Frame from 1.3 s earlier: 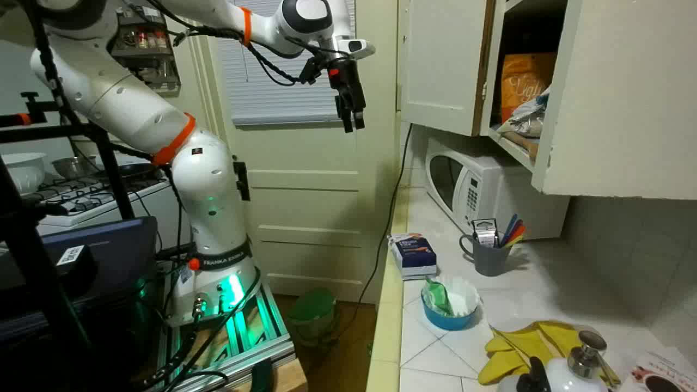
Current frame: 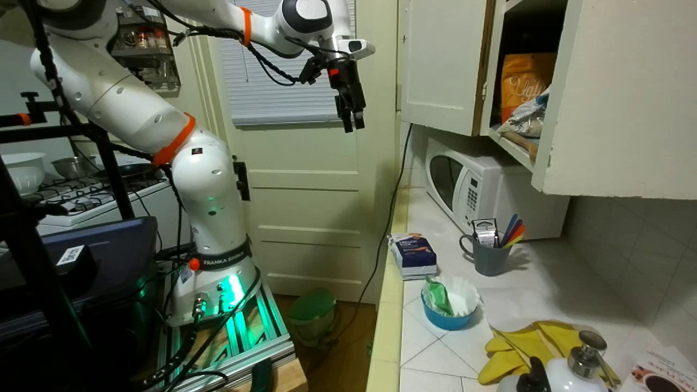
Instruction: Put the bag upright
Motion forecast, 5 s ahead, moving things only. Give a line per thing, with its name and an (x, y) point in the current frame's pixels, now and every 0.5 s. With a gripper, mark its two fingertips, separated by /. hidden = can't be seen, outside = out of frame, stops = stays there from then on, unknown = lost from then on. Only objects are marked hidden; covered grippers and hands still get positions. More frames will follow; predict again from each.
gripper: (361, 129)/(350, 133) (364, 139)/(353, 148) (362, 175)/(352, 184) (369, 183)/(356, 194) (380, 211)/(359, 226) (384, 208)/(363, 225) (393, 214)/(373, 234) (394, 226)/(374, 249) stops

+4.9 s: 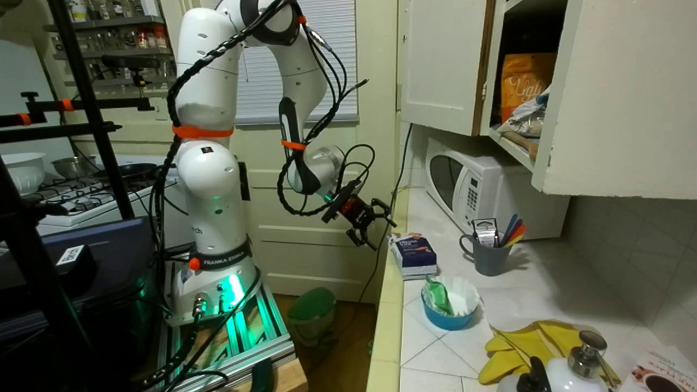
blue and white coffee bag: (413, 255) (413, 255) (413, 255) (413, 254) (414, 250) (415, 246) (414, 237) (412, 225) (410, 213) (414, 213) (419, 215)
gripper: (396, 227)/(378, 248) (400, 227)/(384, 248) (407, 225)/(392, 245) (415, 226)/(403, 243) (415, 234)/(411, 239) (416, 225)/(415, 227) (409, 209)/(407, 210) (409, 195)/(408, 196) (410, 191)/(409, 191) (422, 172)/(421, 171) (432, 168)/(429, 166)

